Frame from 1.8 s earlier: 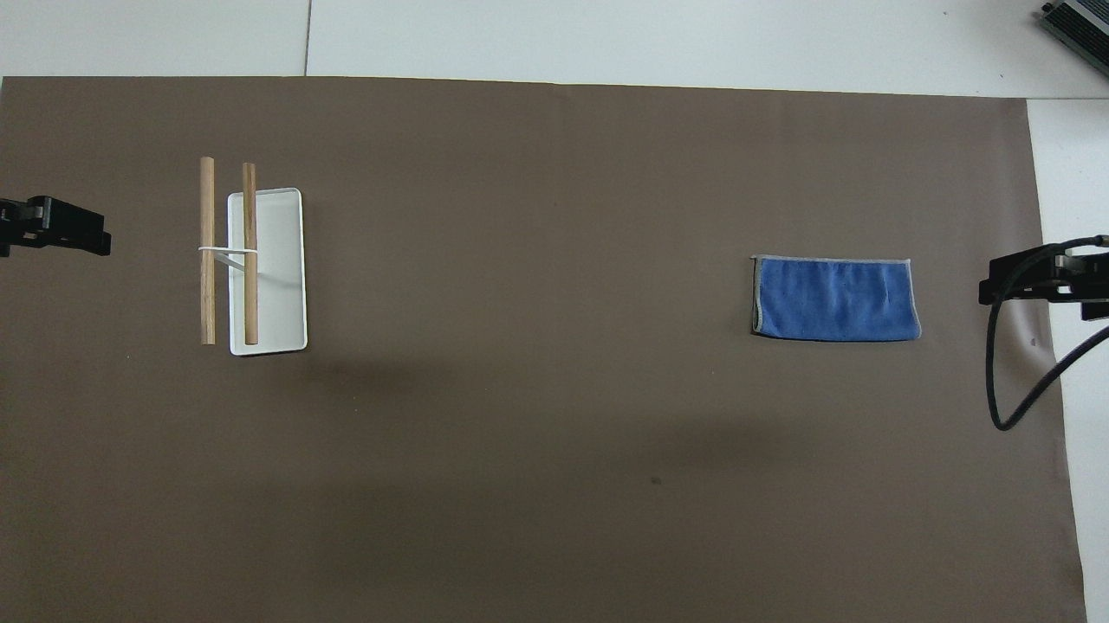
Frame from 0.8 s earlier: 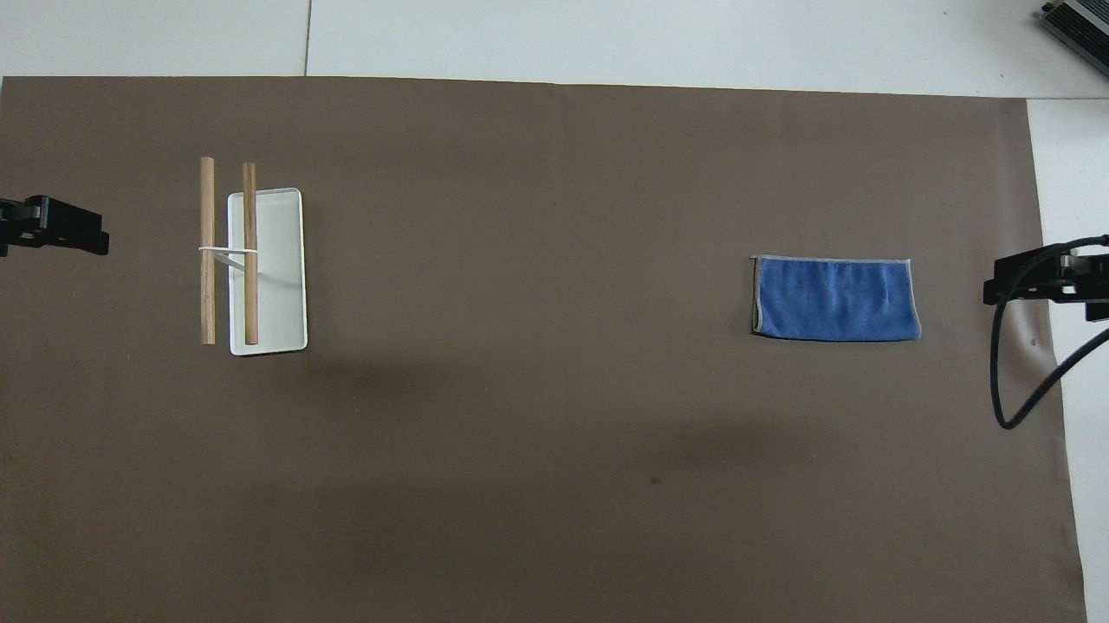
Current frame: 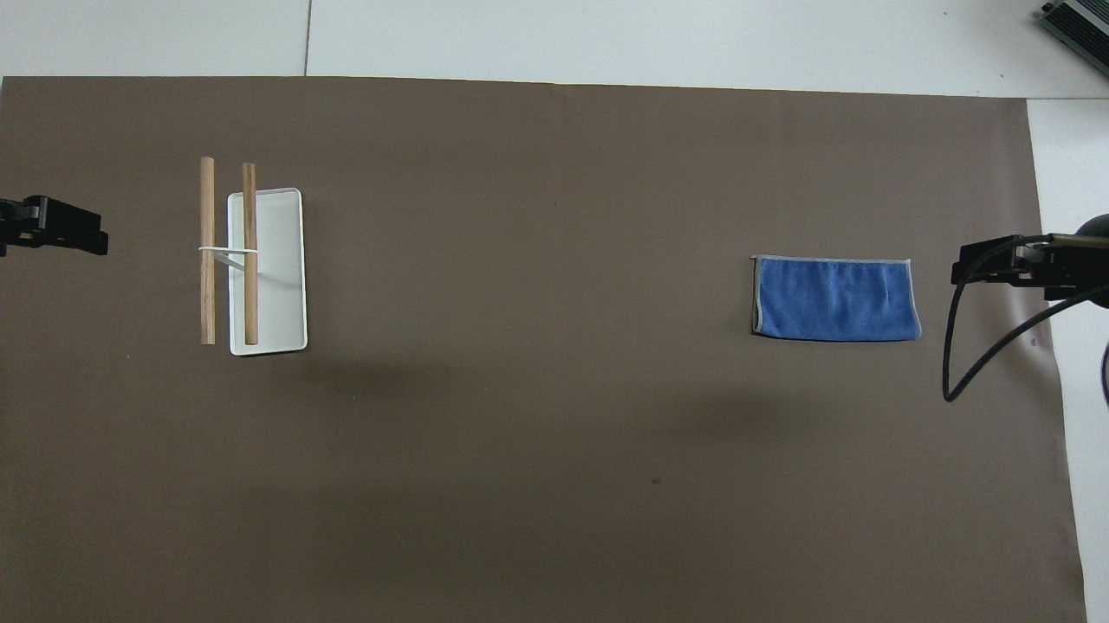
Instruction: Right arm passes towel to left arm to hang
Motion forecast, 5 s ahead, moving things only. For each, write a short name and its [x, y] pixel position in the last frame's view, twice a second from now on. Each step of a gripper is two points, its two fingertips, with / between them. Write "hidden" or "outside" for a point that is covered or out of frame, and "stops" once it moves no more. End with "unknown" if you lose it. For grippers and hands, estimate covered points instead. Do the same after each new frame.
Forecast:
blue towel: [835, 298] [835, 298] [835, 298] [835, 298] [835, 298] [836, 298] [838, 296] [834, 290] [792, 273] [722, 252] [639, 256]
robot's left gripper: [96, 240]/outside [87, 236]/outside [87, 236]/outside [80, 236]/outside [80, 237]/outside [80, 237]/outside [80, 237]/outside [81, 238]/outside [94, 222]/[2, 238] [135, 194]/[68, 240] [169, 159]/[135, 230]
robot's right gripper: [1034, 287]/[948, 273] [998, 292]/[923, 276] [968, 286]/[899, 278] [939, 279]/[875, 273] [911, 284]/[851, 280] [897, 294]/[838, 290] [876, 293]/[852, 292] [869, 289]/[860, 288] [840, 264]/[830, 263] [750, 240]/[741, 237] [658, 242]/[650, 235]

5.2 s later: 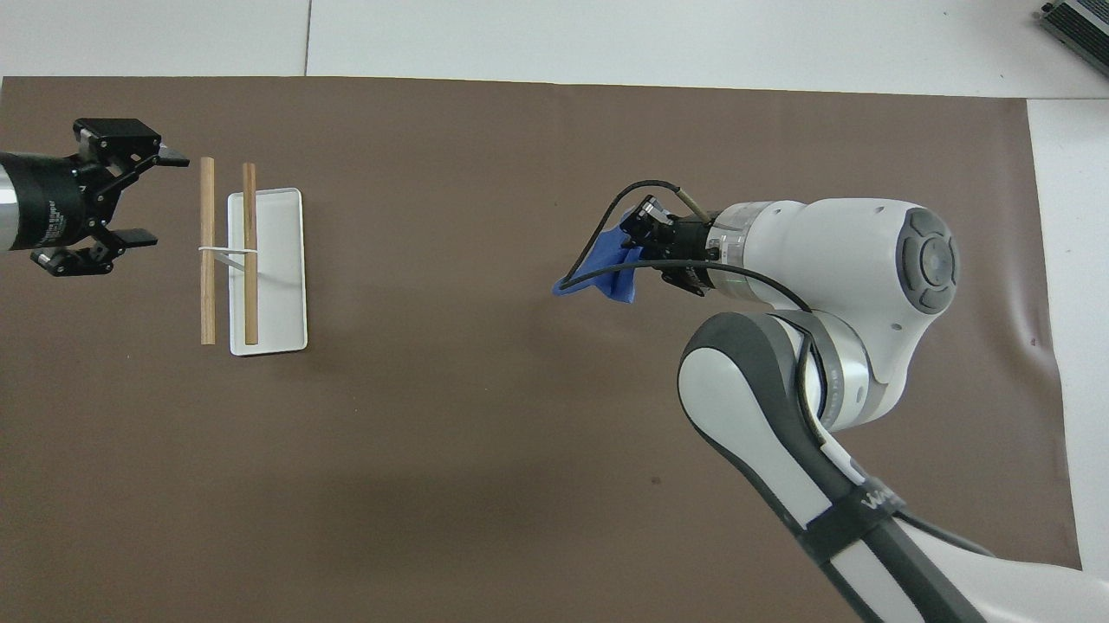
blue towel: [605, 268] [528, 246] [484, 204] [445, 202] [432, 204] stops
robot's left gripper: [211, 150]/[191, 228] [281, 142]/[281, 221] [320, 137]/[331, 216] [335, 139]/[357, 218] [348, 144]/[372, 222] [372, 179]/[388, 255] [380, 196]/[388, 272] [374, 175]/[391, 254] [371, 165]/[391, 241] [389, 194]/[395, 218] [393, 206]/[393, 208]
robot's right gripper: [617, 250]/[610, 241] [551, 228]/[547, 217] [517, 186]/[514, 172] [478, 187]/[476, 173] [462, 185]/[460, 171] stops

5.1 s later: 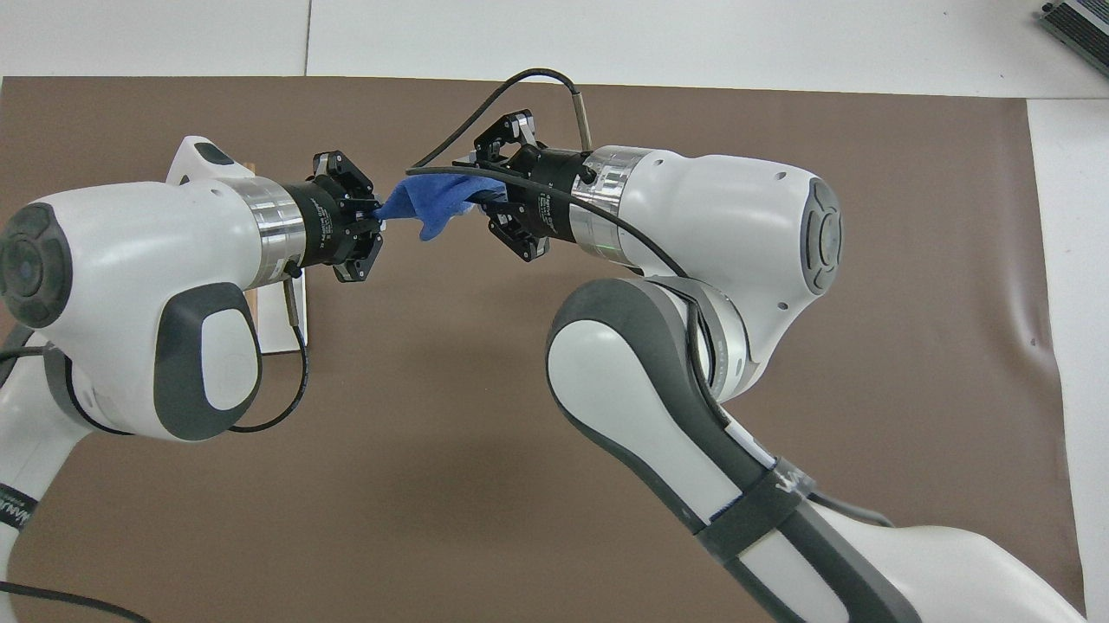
blue towel: [435, 197] [391, 240] [371, 241] [279, 245] [223, 238] [216, 232] [223, 233] [223, 233] [230, 238] stops
robot's left gripper: [393, 206]/[393, 208] [383, 202]/[383, 204] [325, 211]/[325, 213] [238, 212]/[238, 214] [139, 195]/[138, 196] [145, 190]/[144, 192] [154, 186]/[153, 188] [131, 186]/[130, 188] [162, 190]/[161, 192] [187, 188]/[176, 201] [151, 178]/[117, 219]
robot's right gripper: [463, 187]/[459, 168] [489, 223]/[470, 146] [636, 284]/[593, 221] [840, 292]/[770, 263] [912, 274]/[834, 262] [971, 274]/[886, 261] [1011, 278]/[922, 262] [1007, 288]/[919, 273] [1007, 291]/[918, 278] stops

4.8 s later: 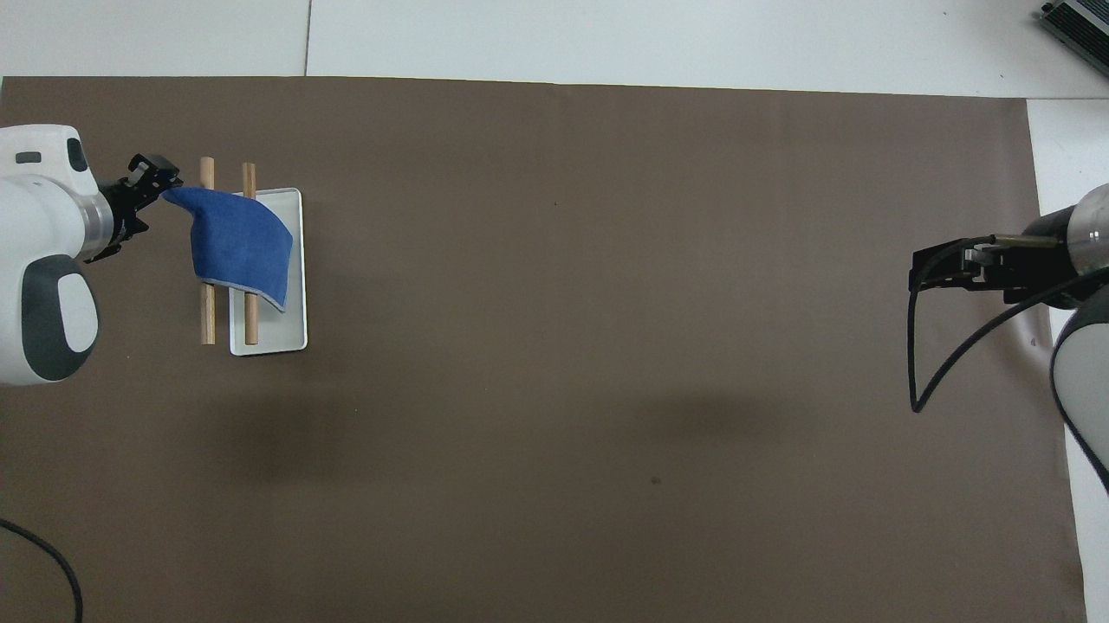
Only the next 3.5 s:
robot's left gripper: [170, 177]/[138, 217] [122, 175]/[87, 217] [91, 163]/[43, 197] [86, 187]/[24, 211] [90, 214]/[23, 234] [38, 234]/outside [88, 246]/outside [101, 255]/outside

